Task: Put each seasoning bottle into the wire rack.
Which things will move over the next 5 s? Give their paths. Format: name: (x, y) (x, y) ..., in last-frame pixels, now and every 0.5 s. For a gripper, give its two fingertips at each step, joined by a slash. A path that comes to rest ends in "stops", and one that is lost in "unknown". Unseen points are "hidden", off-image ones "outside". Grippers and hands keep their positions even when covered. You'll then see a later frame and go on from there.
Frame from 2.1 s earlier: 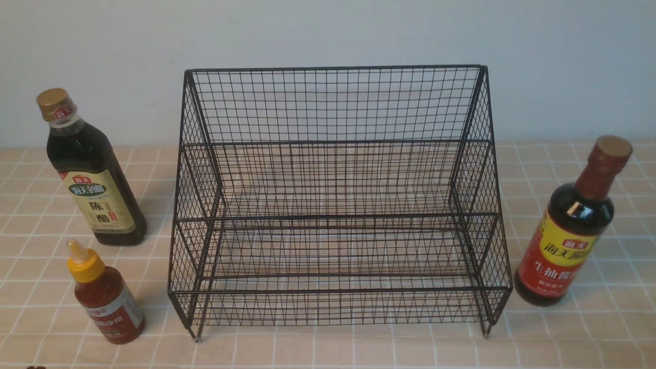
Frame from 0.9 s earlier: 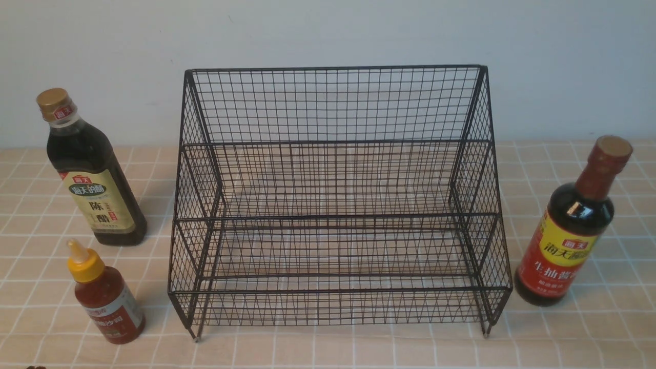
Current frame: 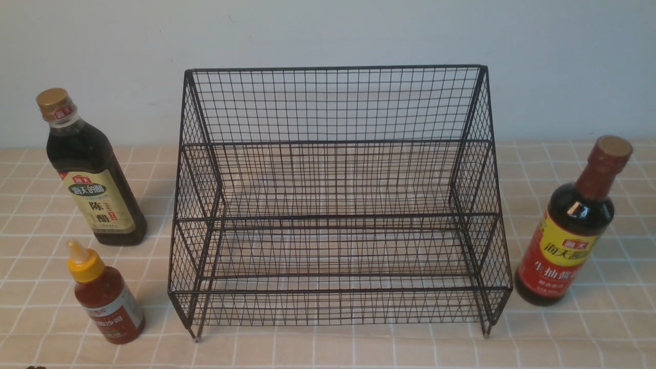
soy sauce bottle with red and yellow label: (569, 228) (569, 228) (569, 228) (566, 232) (554, 189) (536, 113) (517, 77) (495, 101) (474, 128) (452, 155) (430, 182)
robot's right gripper: outside (617, 104)/outside (556, 148)/(605, 144) (551, 178)/(578, 175) (586, 142)/(614, 135) outside outside outside (457, 1)/outside (391, 48)/(409, 40) (399, 120)/(417, 111)

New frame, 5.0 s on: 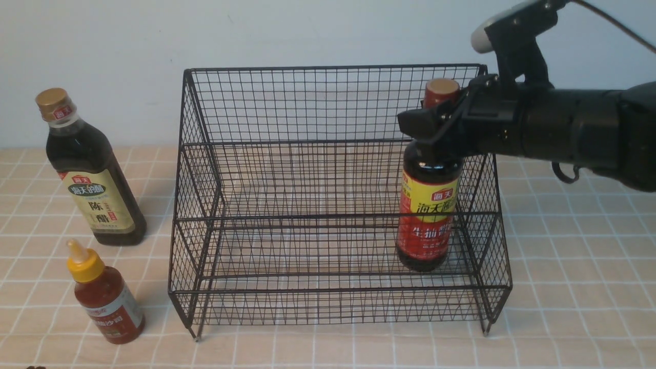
robot's right gripper: (399, 120)/(417, 111) (414, 77)/(447, 61) outside (613, 93)/(613, 93) (647, 43)/(647, 43) outside outside outside stops

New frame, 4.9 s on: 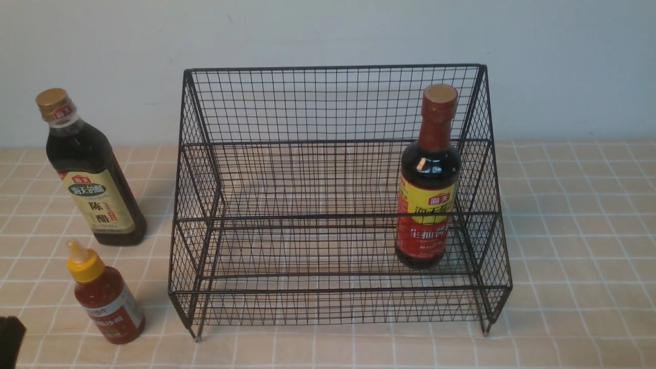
red sauce squeeze bottle with yellow cap: (106, 297) (106, 297) (106, 297) (106, 297) (100, 294) (61, 246) (137, 234) (245, 234) (270, 258) (269, 264) (269, 263)
robot's left gripper: (15, 332)/(15, 332) outside (36, 227)/(82, 227) (58, 233)/(102, 229) (79, 225)/(103, 225) (22, 159)/(52, 161) (191, 143)/(215, 154) (276, 159)/(297, 170) (285, 193)/(304, 202) (275, 206)/(302, 217) (196, 128)/(218, 132)

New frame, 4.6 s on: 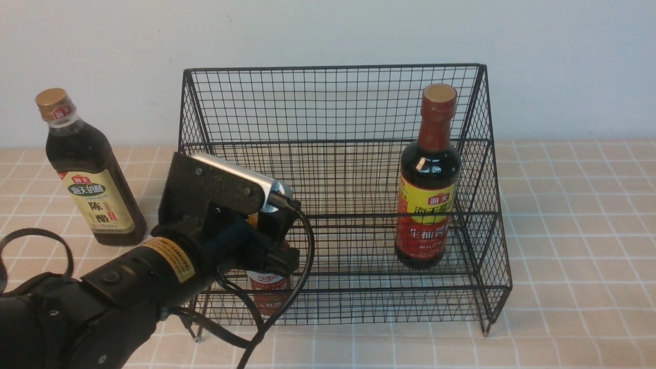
dark vinegar bottle with cream label: (92, 176) (92, 176) (92, 176) (92, 176) (92, 176) (77, 150) (52, 106) (79, 40) (187, 35) (215, 43) (218, 67)
robot's left gripper: (270, 201)/(299, 212) (151, 105)/(158, 107) outside outside/(19, 34) (25, 79)/(79, 74) (50, 103)/(88, 100) (37, 65)/(68, 64) outside outside outside outside

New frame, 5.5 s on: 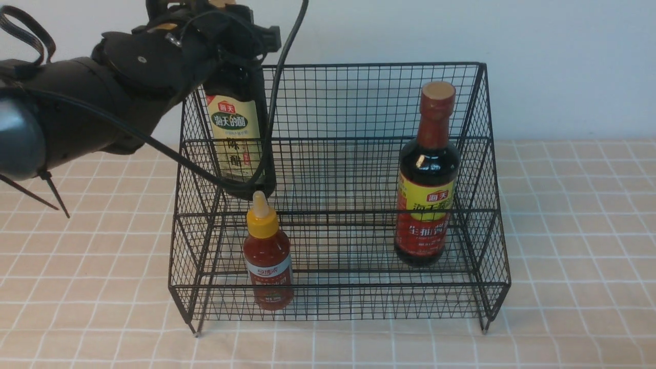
dark vinegar bottle with cream label: (237, 109) (248, 128) (254, 138) stops
robot's left gripper: (223, 13)/(250, 12) (246, 47)/(271, 47) (240, 21)/(278, 27) outside outside (271, 127)/(271, 127) (91, 176)/(92, 176) outside outside (38, 359)/(38, 359) outside

